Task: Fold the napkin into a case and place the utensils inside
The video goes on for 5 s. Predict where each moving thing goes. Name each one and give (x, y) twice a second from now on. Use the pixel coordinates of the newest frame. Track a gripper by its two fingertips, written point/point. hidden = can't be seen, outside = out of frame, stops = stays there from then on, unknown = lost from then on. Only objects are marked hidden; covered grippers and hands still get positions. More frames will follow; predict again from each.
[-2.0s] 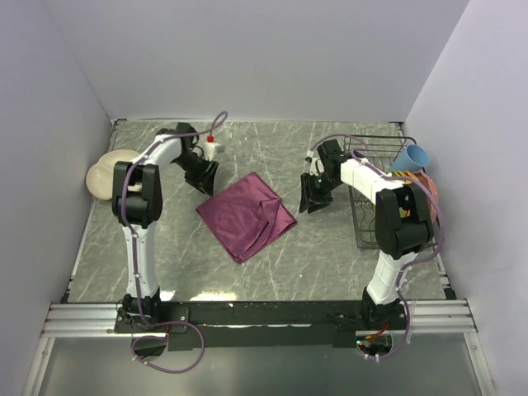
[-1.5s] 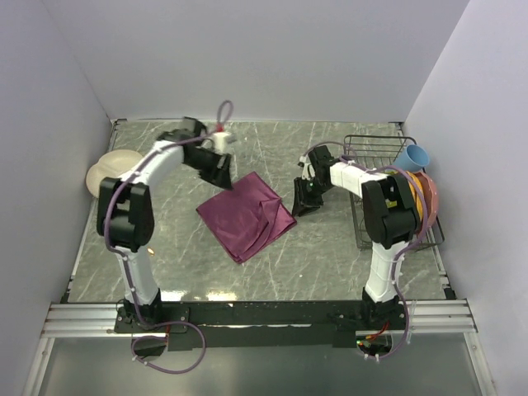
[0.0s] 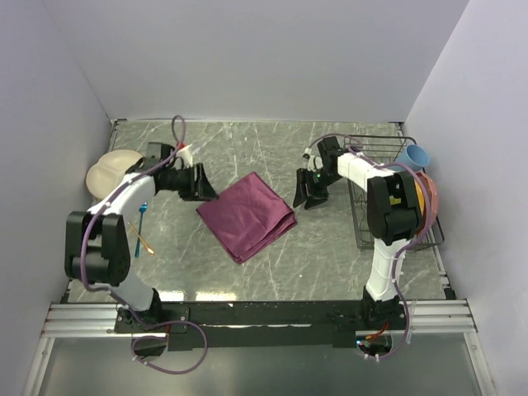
robot's left gripper: (212, 199)/(220, 197) (209, 218)/(217, 217) (238, 230)/(245, 238) (245, 246)/(250, 252) (244, 250)/(248, 256) (245, 252)/(245, 252) (240, 252)/(240, 252) (232, 253)/(235, 262) (233, 256)/(233, 257) (235, 244)/(235, 244) (237, 243)/(237, 245)
robot's right gripper: (294, 206)/(304, 208) (286, 209)/(297, 211) (285, 214)/(290, 214) (288, 214)/(288, 214) (288, 215)/(288, 215) (288, 215)/(288, 215) (288, 222)/(288, 222) (288, 222)/(290, 222) (284, 219)/(293, 220) (286, 209)/(295, 210) (290, 213)/(292, 213)

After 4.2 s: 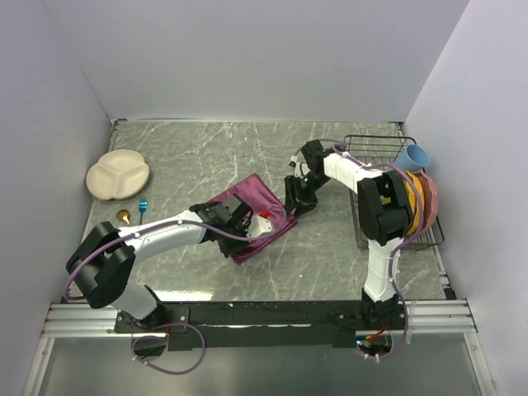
robot's left gripper: (236, 251)/(236, 251) (236, 242)/(236, 242) (238, 244)/(238, 244) (238, 206)/(238, 206) (246, 190)/(246, 190) (250, 187)/(250, 187) (251, 182)/(251, 182) (250, 176)/(252, 180) (214, 158)/(225, 166) (200, 184)/(210, 187) (219, 201)/(222, 201)
robot's right gripper: (285, 215)/(294, 217) (289, 209)/(294, 210) (291, 214)/(292, 214) (292, 215)/(292, 215) (291, 215)/(291, 215) (291, 218)/(291, 218) (291, 218)/(291, 218) (291, 218)/(291, 218) (289, 225)/(289, 225) (293, 228)/(300, 229) (276, 217)/(282, 216)

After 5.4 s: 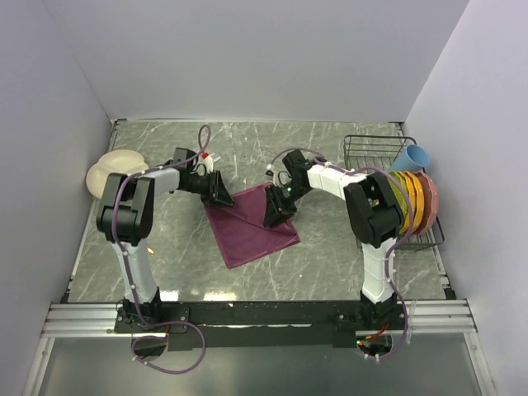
robot's left gripper: (233, 205)/(235, 204) (231, 210)/(232, 208) (257, 212)/(262, 208) (256, 220)/(261, 213) (237, 207)/(240, 201) (237, 210)/(241, 204) (237, 210)/(240, 205) (240, 198)/(245, 197) (244, 176)/(250, 180) (255, 192)/(258, 193) (259, 200)/(259, 200)
robot's right gripper: (265, 225)/(270, 226) (274, 233)/(277, 235) (274, 233)/(277, 235) (274, 233)/(277, 235) (274, 233)/(277, 235) (257, 227)/(263, 229) (271, 243)/(277, 246) (268, 208)/(273, 210) (281, 206)/(289, 208) (279, 222)/(286, 224) (278, 212)/(291, 216)

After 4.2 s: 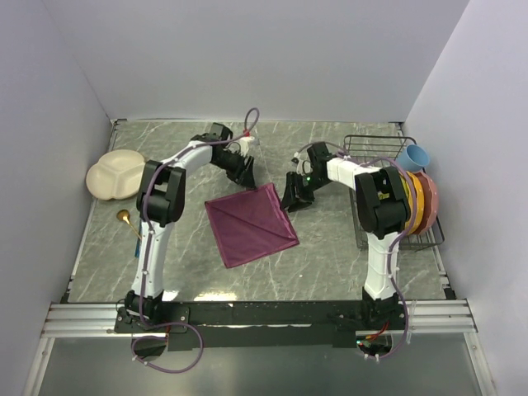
purple napkin: (252, 224) (250, 228) (248, 232) (247, 234) (247, 234) (246, 234) (246, 234) (246, 234) (248, 232) (249, 230) (248, 206)
robot's left gripper: (251, 185)/(256, 189) (257, 195)/(258, 196) (260, 201)/(260, 201) (260, 200)/(260, 200) (260, 200)/(260, 201) (257, 197)/(259, 202) (224, 191)/(228, 197) (220, 201)/(222, 206) (213, 205)/(215, 207) (213, 207)/(213, 207) (211, 191)/(211, 191)
robot's right gripper: (281, 209)/(288, 211) (278, 230)/(285, 233) (276, 193)/(291, 195) (267, 200)/(280, 200) (268, 201)/(275, 202) (269, 201)/(269, 201) (266, 199)/(266, 199) (265, 197)/(265, 197) (265, 195)/(265, 195) (266, 195)/(266, 195) (271, 183)/(271, 183)

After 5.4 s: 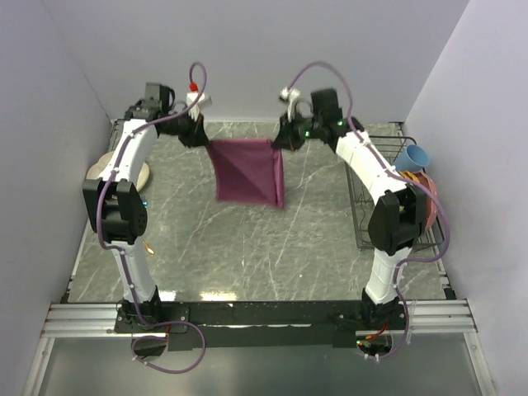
purple napkin: (247, 172) (248, 156) (238, 189) (237, 210) (236, 218) (237, 222) stops
robot's left gripper: (210, 144)/(210, 144) (209, 149)/(209, 149) (202, 202)/(202, 202) (202, 230)/(202, 230) (196, 233)/(199, 243) (204, 222)/(206, 230) (213, 241)/(214, 247) (211, 234)/(213, 248) (234, 237)/(235, 257) (246, 243)/(246, 263) (243, 241)/(245, 258)
robot's right gripper: (273, 146)/(273, 146) (270, 151)/(270, 151) (261, 203)/(261, 203) (260, 235)/(260, 235) (261, 251)/(262, 237) (275, 215)/(282, 211) (274, 229)/(280, 229) (268, 234)/(269, 234) (267, 240)/(273, 242) (264, 246)/(268, 248) (267, 251)/(268, 251)

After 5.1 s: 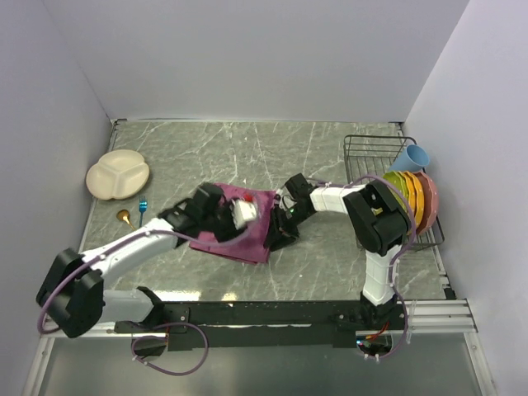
purple napkin: (235, 224) (237, 224) (237, 226) (238, 227) (238, 227) (238, 227) (236, 228) (233, 230) (229, 233) (227, 235) (226, 238)
robot's left gripper: (237, 222)/(242, 239) (215, 232)/(218, 238) (219, 250)/(220, 253) (216, 213)/(221, 219) (210, 189)/(216, 191) (211, 186)/(217, 189) (208, 186)/(214, 189) (200, 185)/(207, 188) (195, 185)/(203, 188) (183, 186)/(191, 187) (177, 191)/(185, 193)
robot's right gripper: (265, 246)/(271, 249) (277, 214)/(281, 216) (278, 196)/(281, 196) (273, 196)/(274, 196) (271, 197)/(275, 198) (272, 191)/(281, 193) (270, 196)/(274, 198) (266, 198)/(266, 198) (256, 196)/(256, 196) (246, 211)/(246, 211) (253, 226)/(253, 226)

